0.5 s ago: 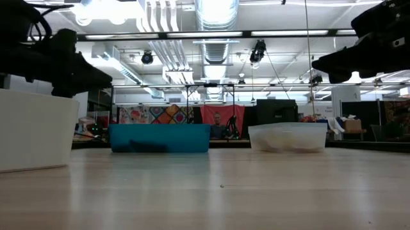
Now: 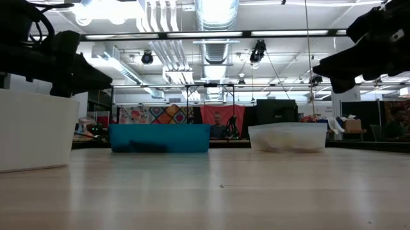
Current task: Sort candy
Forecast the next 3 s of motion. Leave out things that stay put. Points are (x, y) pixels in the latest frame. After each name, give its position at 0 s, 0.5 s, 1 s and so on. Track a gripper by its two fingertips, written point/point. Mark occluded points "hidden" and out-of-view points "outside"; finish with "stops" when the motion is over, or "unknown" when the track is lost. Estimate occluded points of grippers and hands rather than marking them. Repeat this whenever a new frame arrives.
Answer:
robot's right gripper: (320, 64)/(315, 68) (332, 59)/(326, 64) (337, 57)/(330, 62) stops

